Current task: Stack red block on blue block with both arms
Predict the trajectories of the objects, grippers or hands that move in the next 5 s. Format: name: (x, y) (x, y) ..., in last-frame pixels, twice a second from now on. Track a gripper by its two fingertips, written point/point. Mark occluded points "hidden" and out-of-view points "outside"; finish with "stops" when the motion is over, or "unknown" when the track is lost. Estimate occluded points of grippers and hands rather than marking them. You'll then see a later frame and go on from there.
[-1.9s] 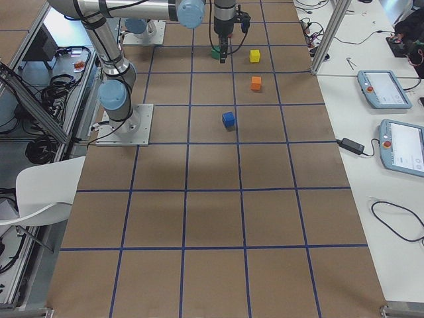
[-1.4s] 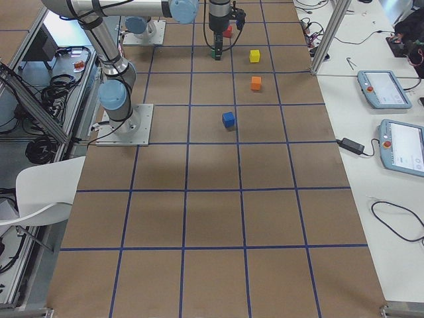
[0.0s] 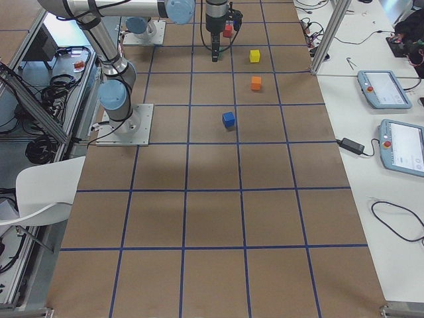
red block: (227, 31) (227, 31) (227, 31) (227, 31) (228, 30) (232, 26) (237, 36) (232, 53) (230, 63) (231, 67) (231, 68)
robot's left gripper: outside outside (235, 7)/(233, 15) (233, 20)/(229, 27) (231, 28)/(229, 33) (235, 24)/(234, 29) (240, 34)/(241, 40) (234, 51)/(234, 56) (232, 60)/(232, 66) (235, 48)/(235, 58) (238, 12)/(238, 21)
robot's right gripper: (215, 48)/(215, 61) (215, 48)/(215, 61) (216, 48)/(216, 61) (215, 48)/(215, 61) (215, 48)/(215, 62) (217, 48)/(217, 61) (217, 48)/(217, 61) (217, 48)/(217, 61) (219, 48)/(219, 61) (220, 49)/(220, 63) (225, 57)/(225, 71)

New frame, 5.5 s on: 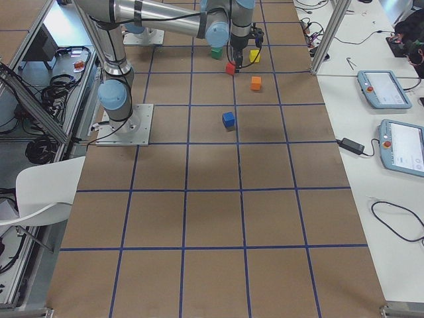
red block: (231, 68) (231, 68) (231, 68) (231, 68) (232, 67) (233, 67) (236, 69) (239, 74) (242, 80) (238, 92) (234, 105)
robot's right gripper: (236, 58)/(237, 71) (240, 51)/(238, 64) (239, 52)/(235, 63) (234, 56)/(230, 67) (232, 60)/(229, 71) (232, 63)/(230, 70) (238, 55)/(236, 62) (244, 55)/(243, 62) (242, 72)/(243, 80) (235, 90)/(237, 98) (232, 100)/(234, 108)

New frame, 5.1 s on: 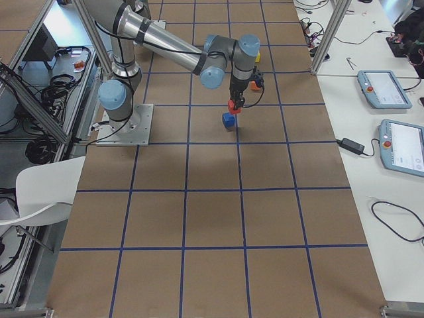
red block: (234, 107) (231, 109) (228, 111) stops
robot's right gripper: (232, 101)/(235, 109) (229, 104)/(232, 112) (226, 106)/(228, 114) (226, 107)/(228, 115) (225, 107)/(228, 115) (226, 106)/(229, 116) (227, 101)/(231, 115) (233, 82)/(236, 97) (236, 56)/(239, 70) (232, 44)/(233, 57) (232, 42)/(232, 55)

